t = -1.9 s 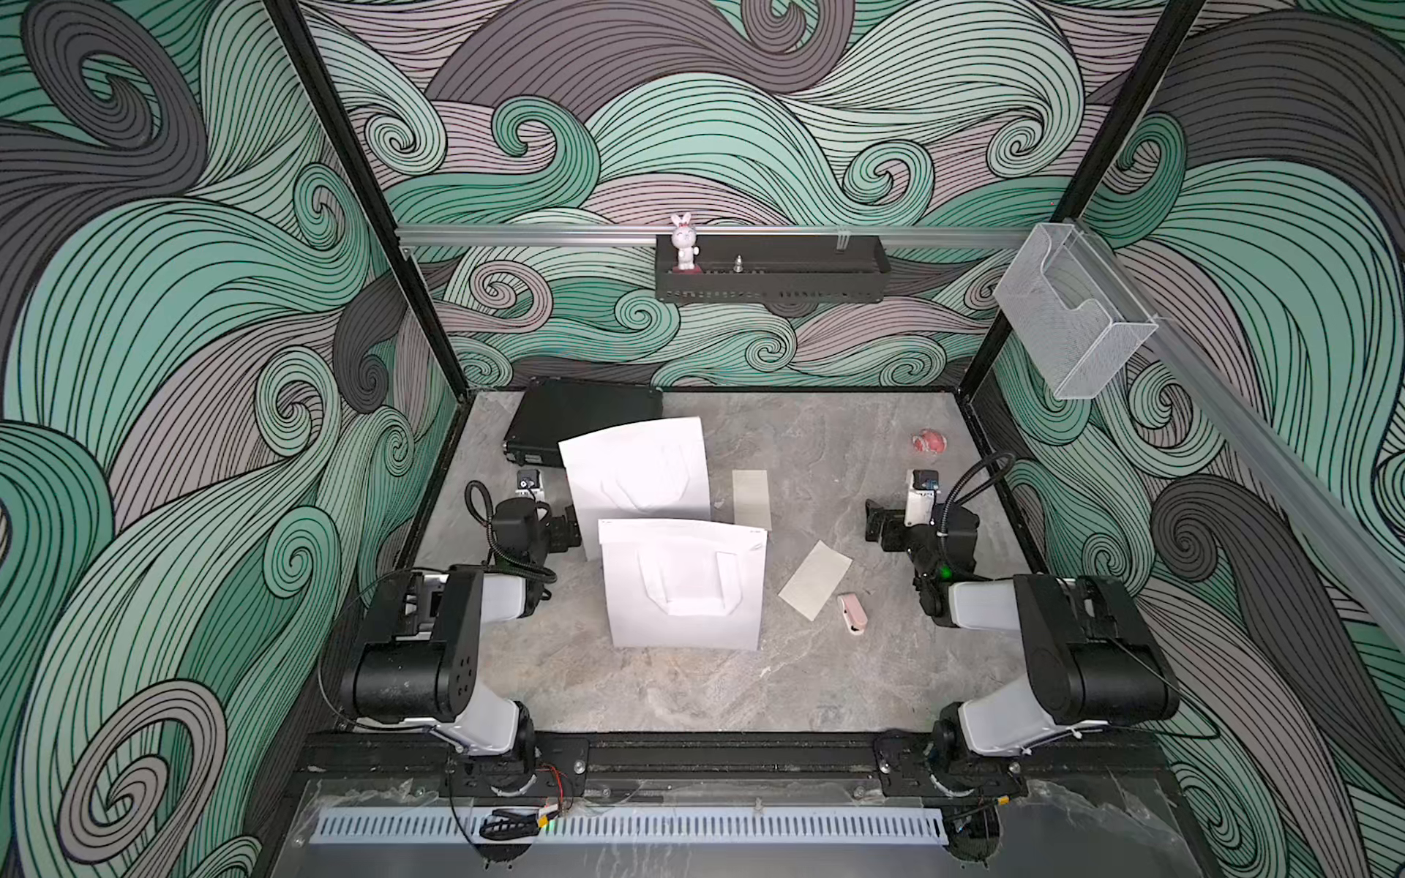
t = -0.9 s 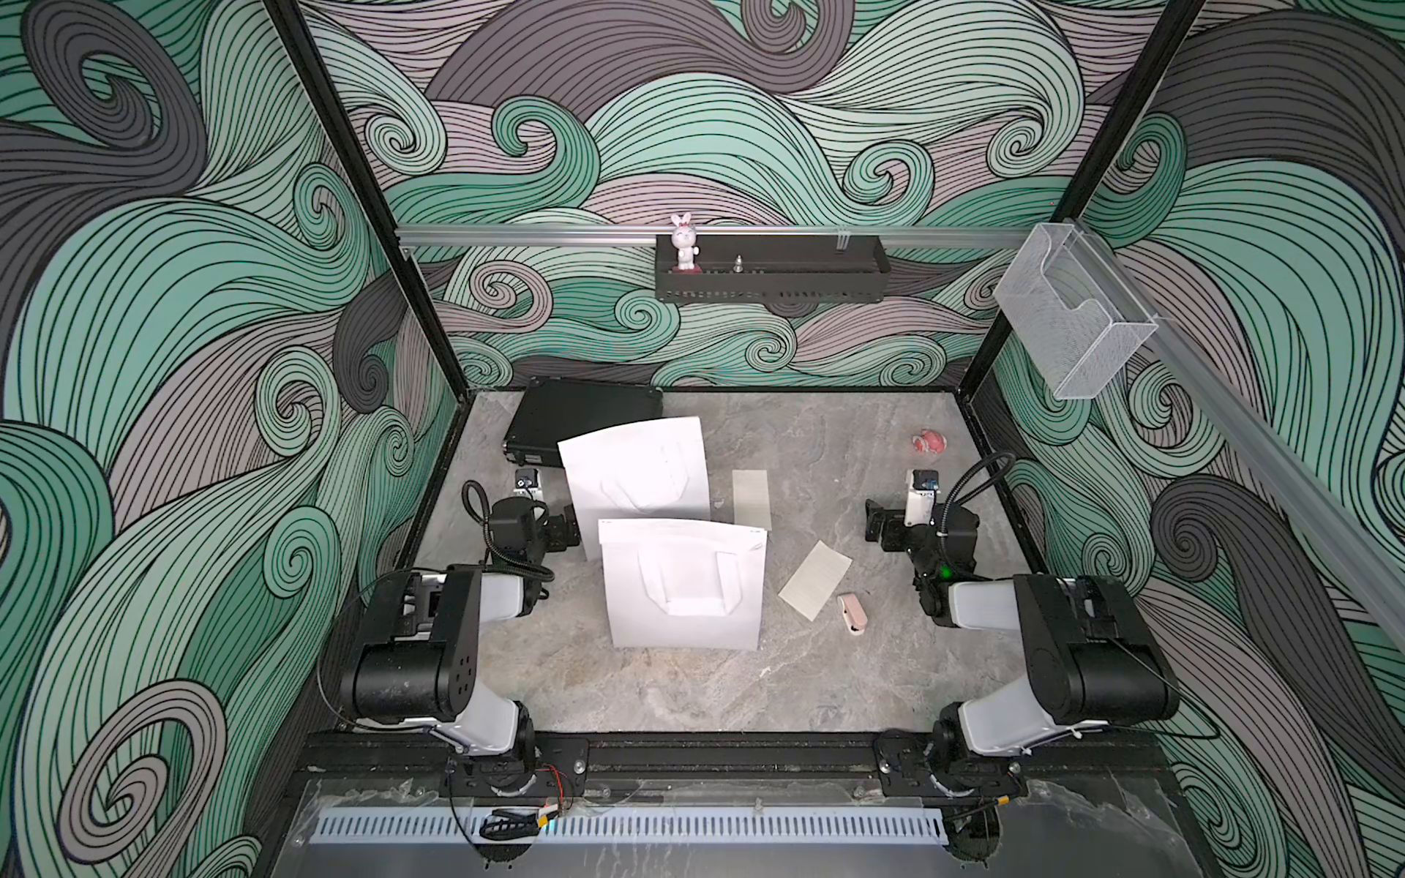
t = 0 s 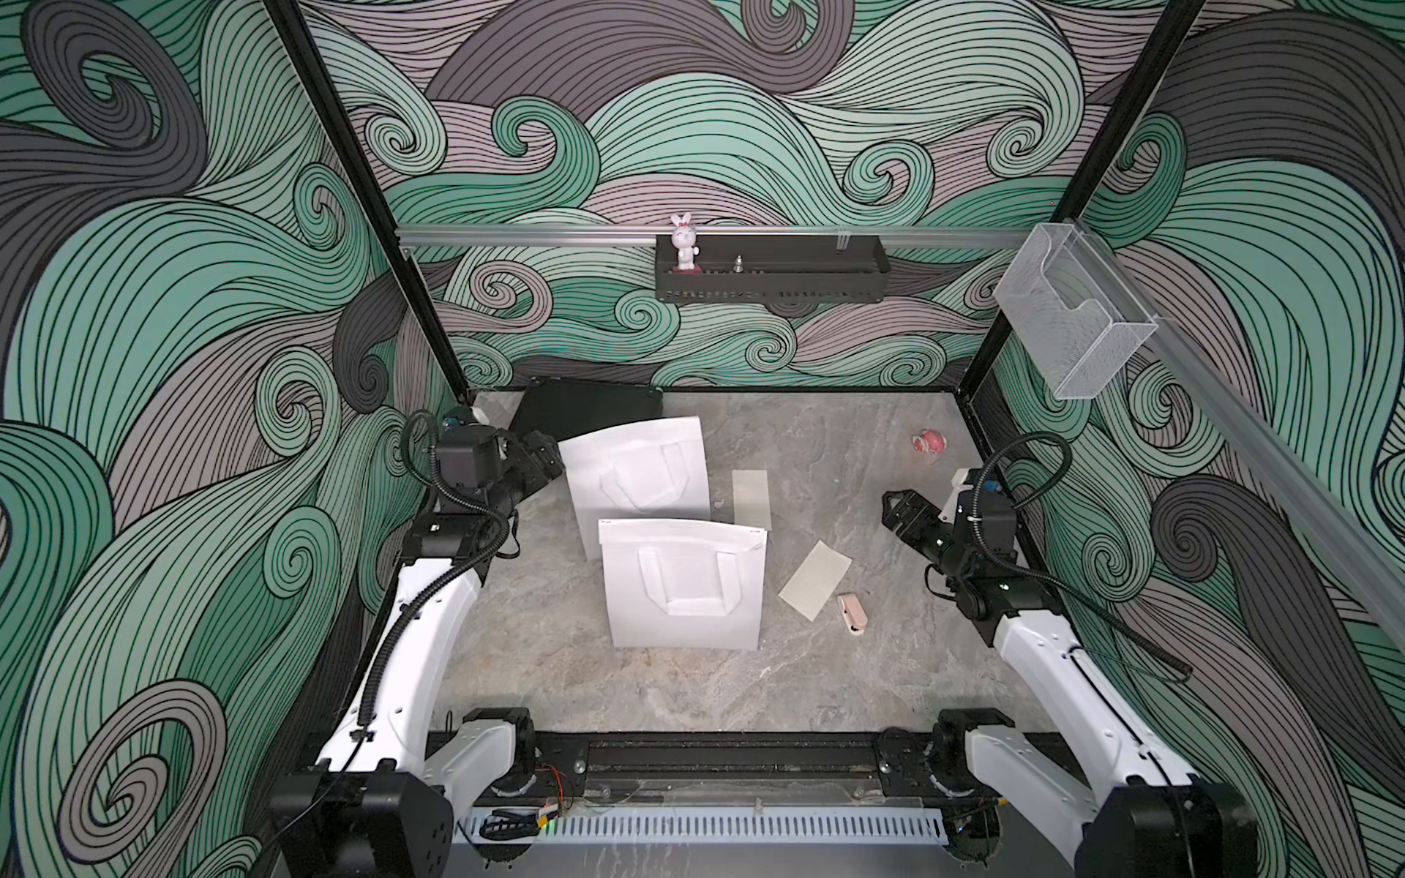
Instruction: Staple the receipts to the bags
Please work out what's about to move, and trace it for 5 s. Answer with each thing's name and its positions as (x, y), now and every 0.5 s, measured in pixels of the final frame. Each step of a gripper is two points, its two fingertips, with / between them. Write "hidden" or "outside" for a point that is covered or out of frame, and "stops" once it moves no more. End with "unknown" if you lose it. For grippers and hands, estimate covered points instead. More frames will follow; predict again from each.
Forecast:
cream paper receipt: (814, 579) (814, 579) (812, 579) (809, 570) (820, 540) (807, 511) (770, 522) (734, 539) (712, 583) (725, 570) (713, 571)
robot's left gripper: (508, 472)/(553, 442) (580, 484)/(623, 467) (588, 487)/(631, 472) (587, 487)/(632, 473) (587, 487)/(632, 474) (548, 512)/(601, 493) (542, 537)/(595, 516) (547, 538)/(600, 517) (551, 543)/(603, 521) (591, 567)/(636, 540) (579, 526)/(624, 514)
robot's right gripper: (885, 495)/(920, 521) (850, 561)/(867, 574) (831, 549)/(840, 555) (831, 547)/(832, 548) (844, 507)/(844, 508) (829, 463)/(830, 463) (779, 481)/(779, 481) (764, 455)/(764, 454) (715, 544)/(716, 544) (729, 523)/(730, 522) (722, 523)/(722, 522)

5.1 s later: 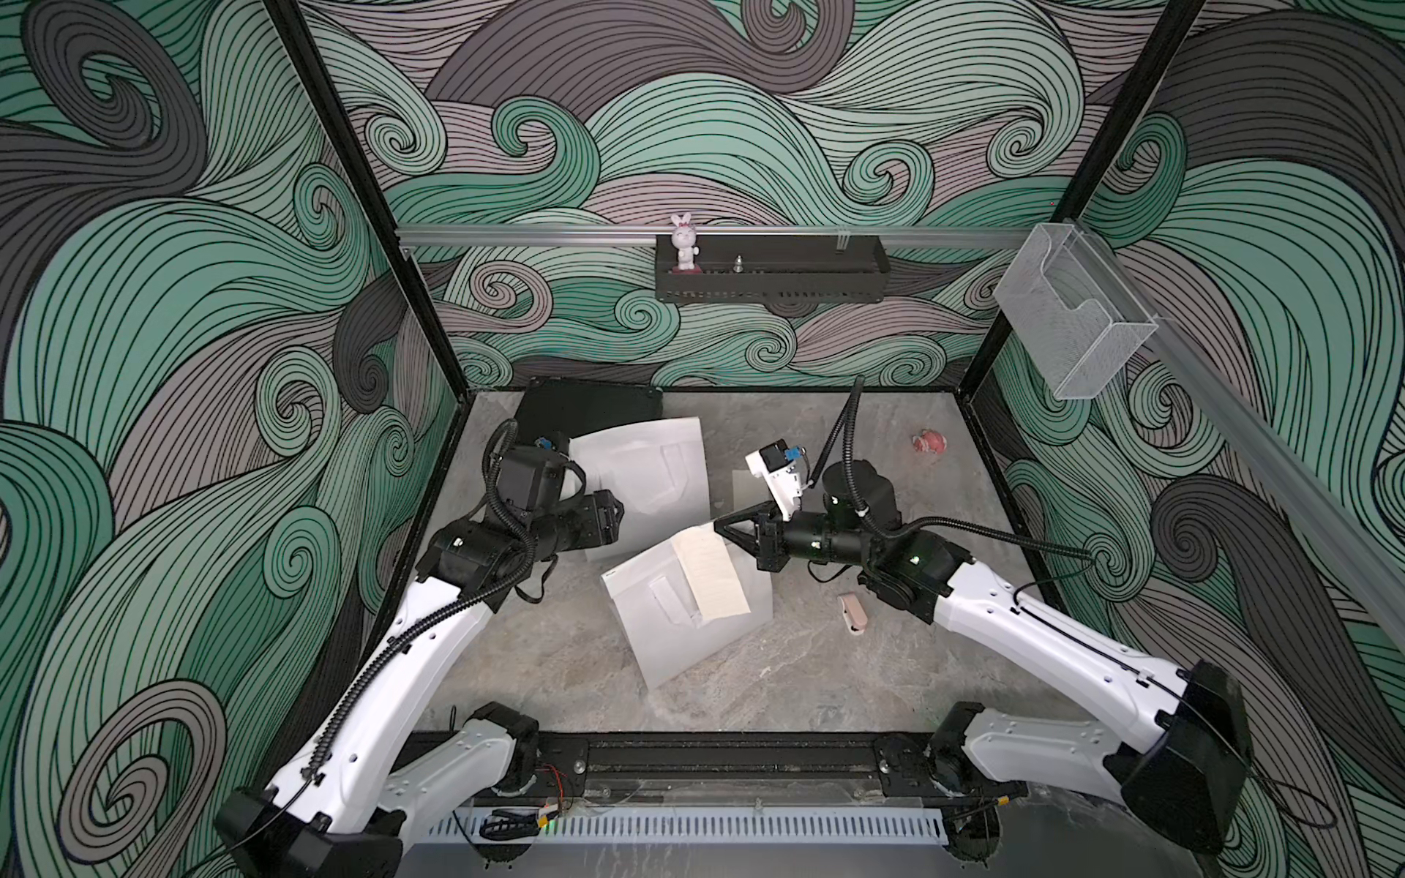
robot's left gripper: (578, 515)/(621, 508) (628, 518)/(657, 524) (649, 530)/(670, 537) (657, 549)/(673, 557) (658, 554)/(671, 561) stops
robot's right gripper: (715, 526)/(716, 525) (695, 533)/(696, 532) (697, 529)/(698, 529) (697, 534)/(698, 533) (698, 536)/(699, 536) (696, 535)/(697, 534) (695, 536)/(695, 535) (695, 532)/(695, 531) (723, 540)/(743, 530) (839, 587)/(867, 584) (846, 614)/(872, 611)

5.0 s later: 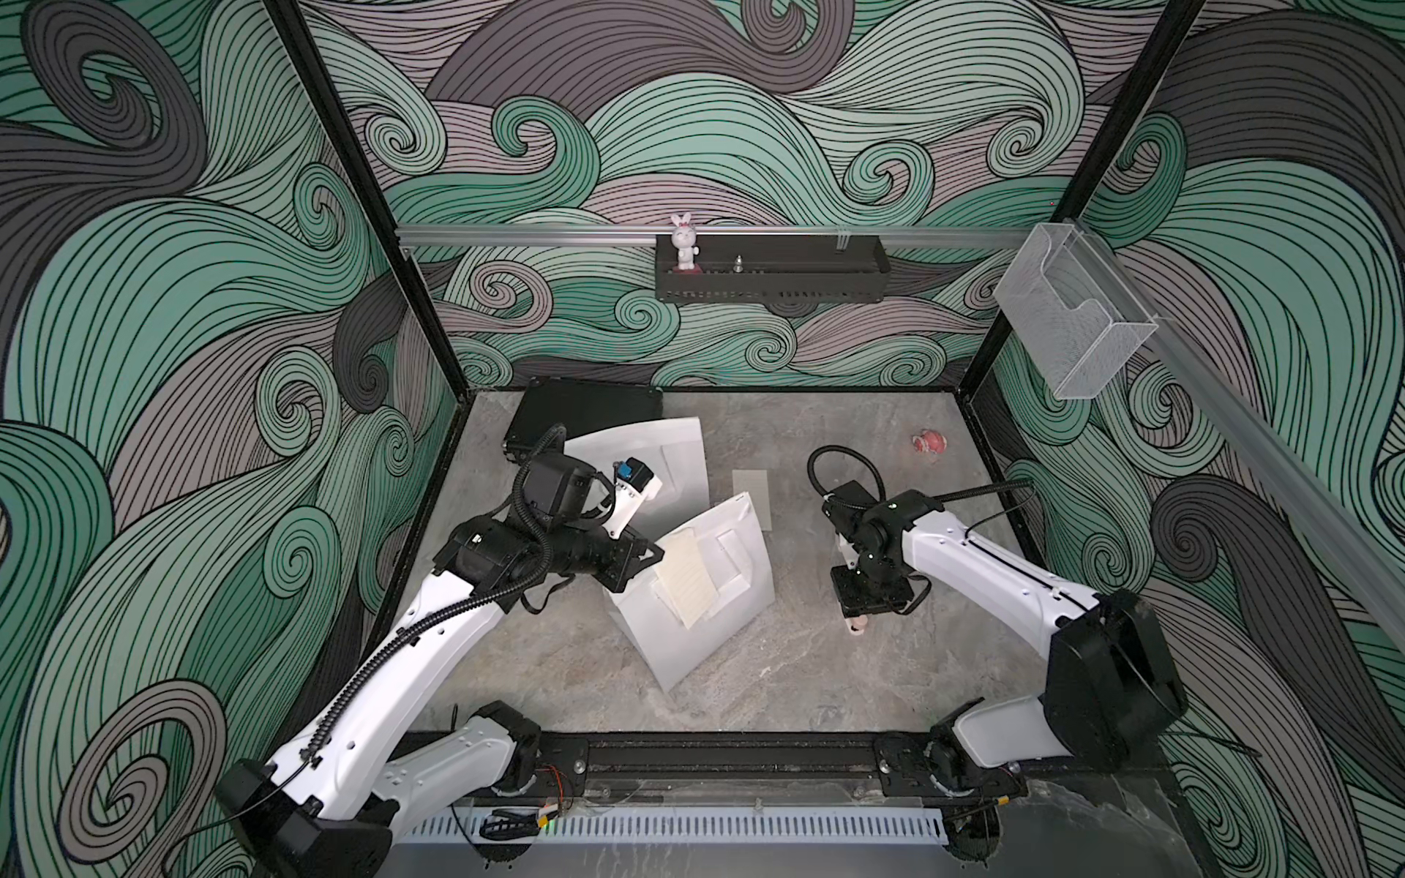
small pink stapler: (852, 612) (852, 612) (850, 615) (833, 572) (778, 514) (709, 508) (700, 511) (709, 500) (696, 505) stops
robot's right gripper: (846, 614)/(872, 610) (843, 617)/(869, 613) (849, 619)/(860, 617) (839, 577)/(851, 576) (775, 526)/(785, 522) (707, 526)/(716, 521) (703, 525)/(714, 521) (710, 518)/(720, 513) (694, 522)/(704, 517) stops

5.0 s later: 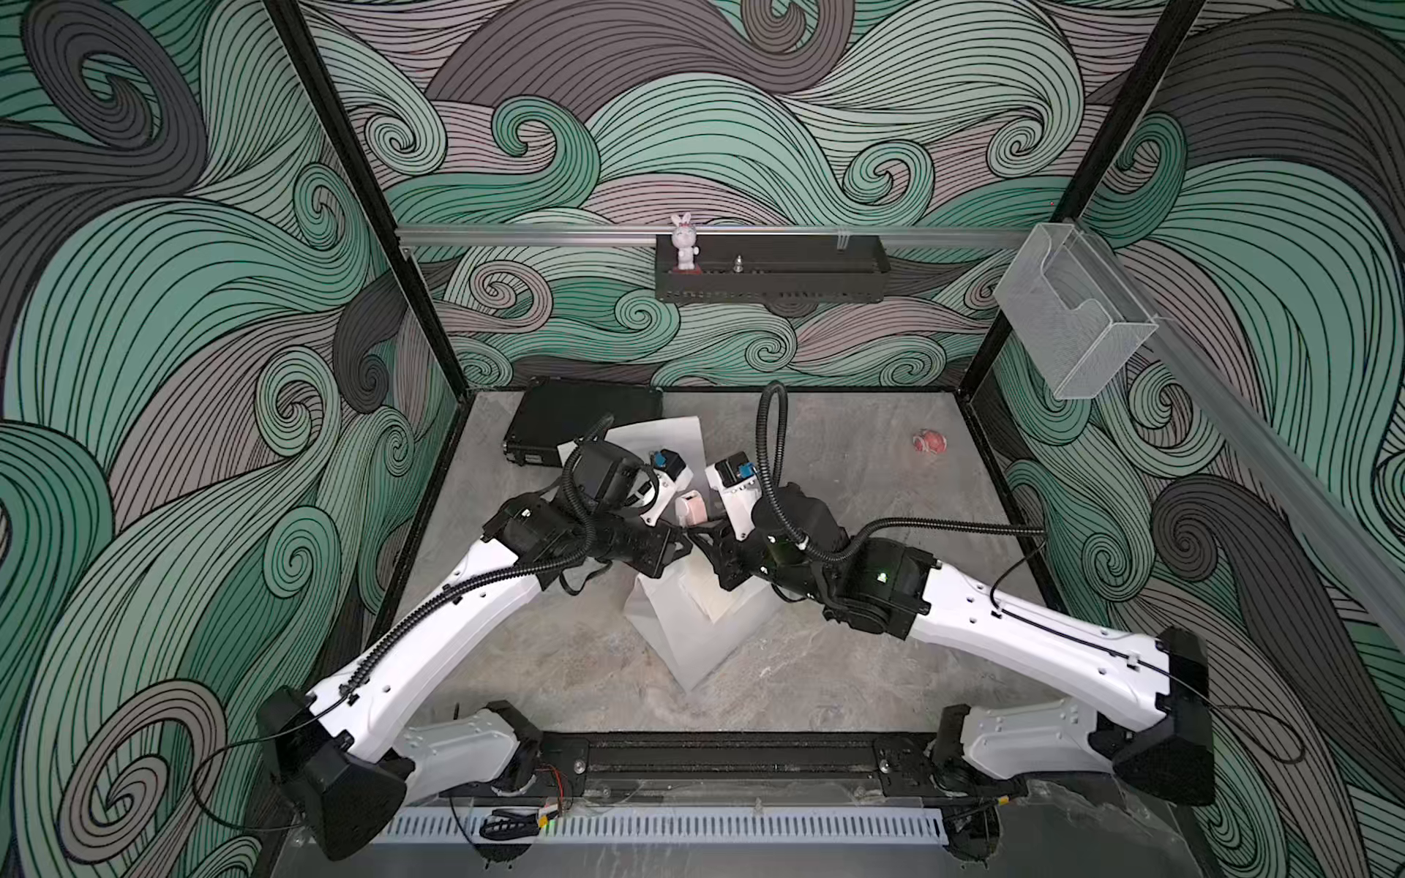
white paper bag: (705, 593) (705, 593) (705, 592) (706, 591) (710, 586) (718, 589) (725, 591) stops
small pink stapler: (692, 514) (694, 514) (695, 519) (700, 527) (710, 532) (714, 541) (716, 551) (716, 554) (716, 548) (722, 538) (723, 535)
robot's right gripper: (691, 531)/(701, 524) (693, 532)/(704, 525) (694, 535)/(704, 528) (693, 548)/(720, 529) (741, 537)/(779, 497) (719, 559)/(733, 518) (707, 567)/(709, 534) (707, 558)/(707, 549) (725, 547)/(737, 512) (728, 557)/(749, 539) (712, 550)/(734, 534)

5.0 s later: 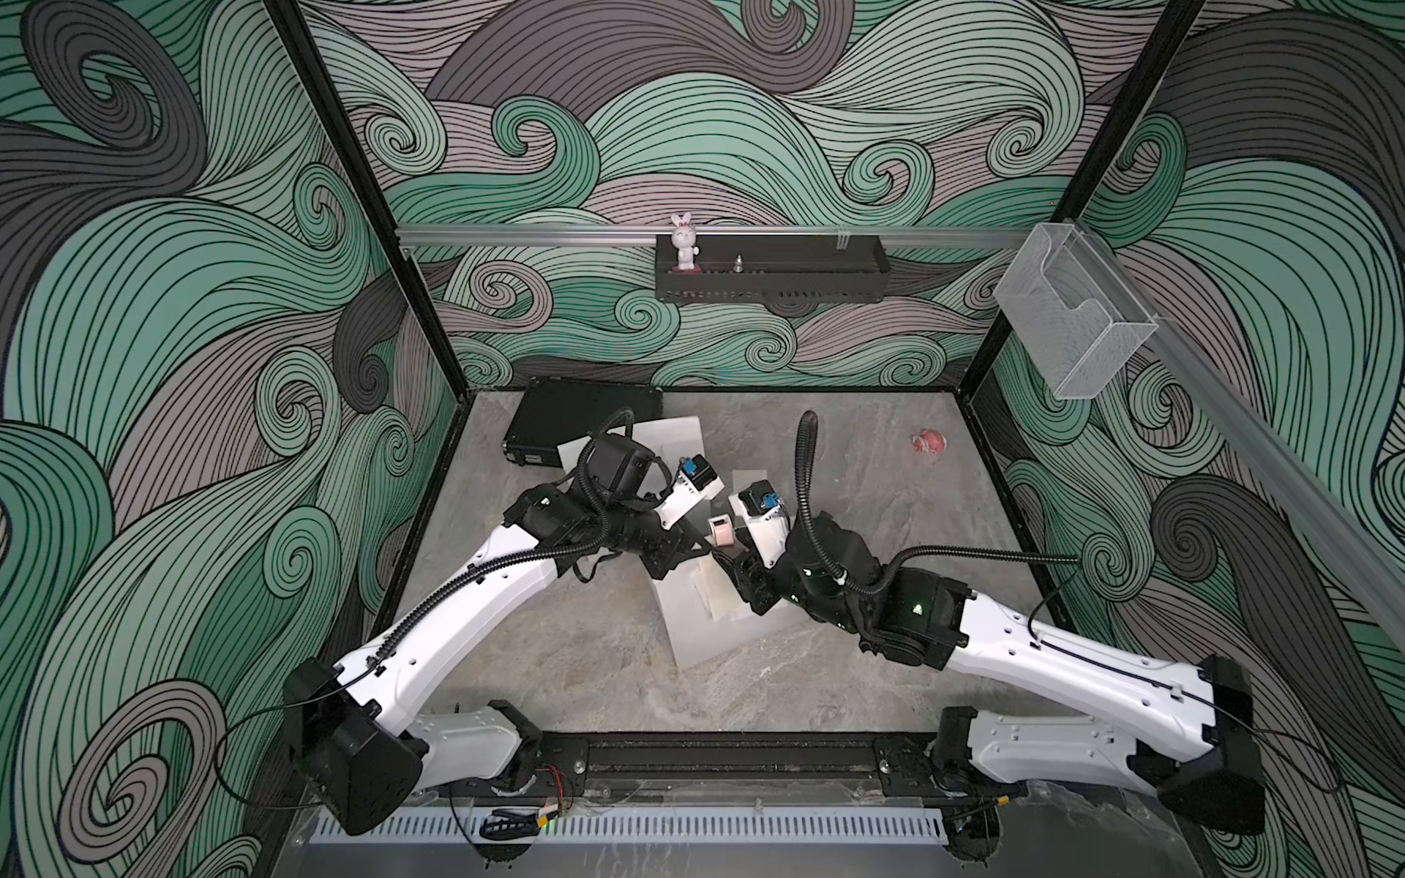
white paper bag: (733, 590) (735, 593) (762, 553) (815, 486) (820, 463) (826, 462) (865, 479) (885, 487) stops
cream paper receipt: (720, 577) (724, 575) (755, 538) (808, 473) (813, 448) (821, 449) (852, 463) (883, 467) stops
small pink stapler: (722, 536) (727, 527) (843, 485) (899, 547) (885, 585) (872, 607) stops
robot's left gripper: (707, 547)/(709, 549) (710, 546)/(712, 548) (738, 509)/(740, 511) (794, 444)/(795, 445) (798, 419)/(799, 421) (802, 424)/(804, 426) (831, 435)/(833, 438) (816, 424)/(833, 442) (655, 397)/(707, 412) (579, 466)/(639, 469) (570, 499)/(629, 501)
robot's right gripper: (713, 552)/(736, 534) (726, 531)/(735, 526) (840, 491)/(851, 489) (897, 548)/(908, 549) (884, 579)/(894, 581) (865, 603)/(876, 607) (867, 581)/(904, 593) (859, 566)/(891, 573) (784, 531)/(794, 529) (745, 490)/(746, 490) (761, 496)/(762, 496)

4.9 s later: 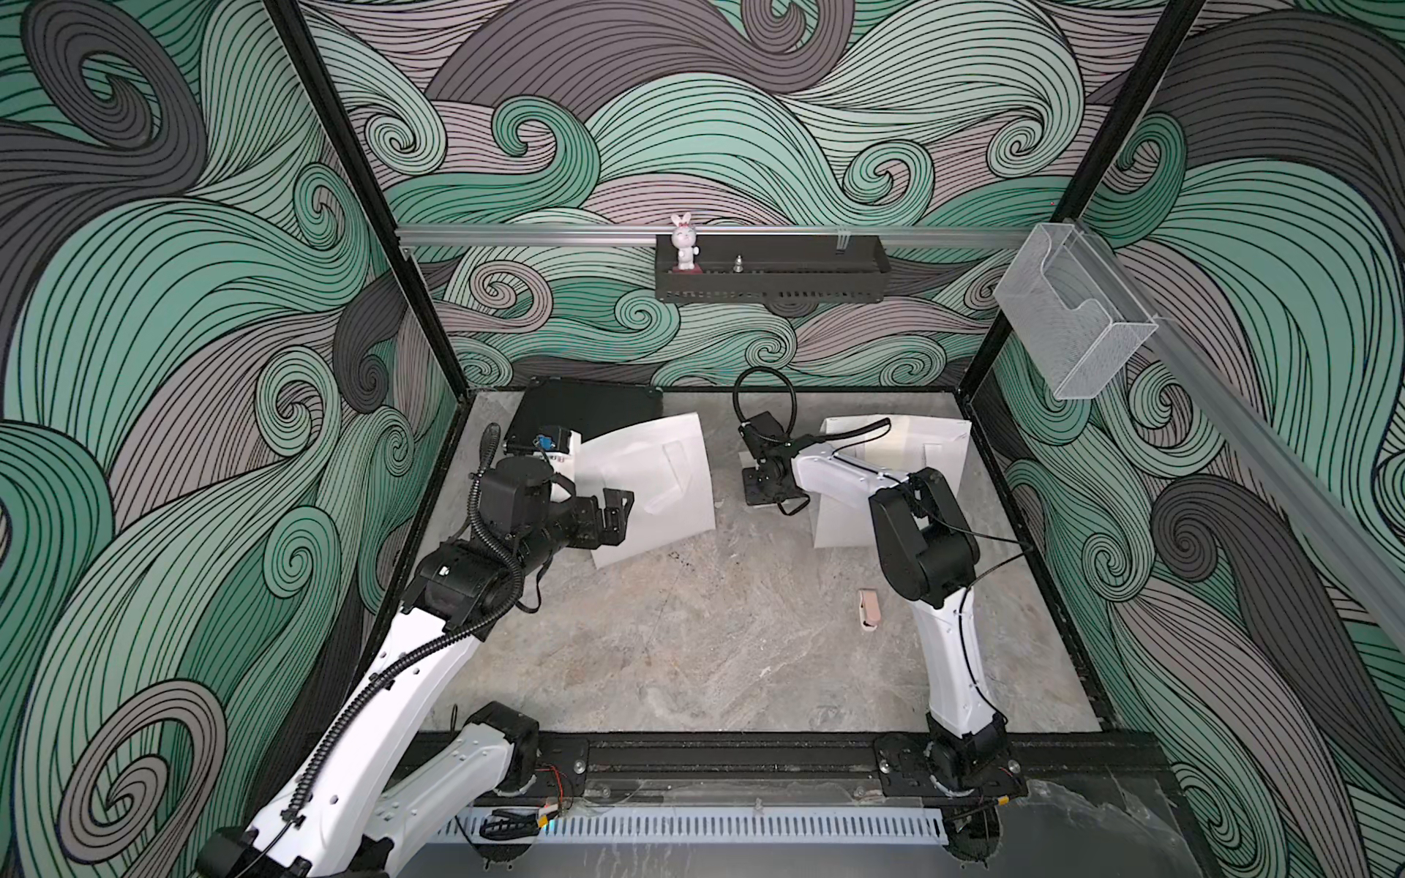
cream paper receipt: (762, 476) (756, 526) (738, 601) (738, 601) (740, 601) (742, 601) (742, 601) (740, 600) (740, 583) (728, 558) (714, 558)
robot's left gripper: (571, 493)/(630, 496) (574, 511)/(632, 512) (604, 552)/(630, 548) (681, 598)/(684, 598) (709, 604)/(711, 603) (721, 601)/(723, 600) (723, 599)/(726, 598) (717, 600)/(720, 600) (687, 568)/(713, 557) (693, 529)/(715, 518) (709, 522)/(725, 513)
robot's right gripper: (763, 492)/(764, 492) (761, 543)/(762, 543) (742, 624)/(743, 623) (740, 586)/(762, 579) (734, 583)/(753, 576) (734, 578)/(754, 572) (723, 581)/(739, 577) (729, 584)/(738, 582) (729, 568)/(739, 566) (719, 530)/(728, 527) (715, 538)/(724, 535)

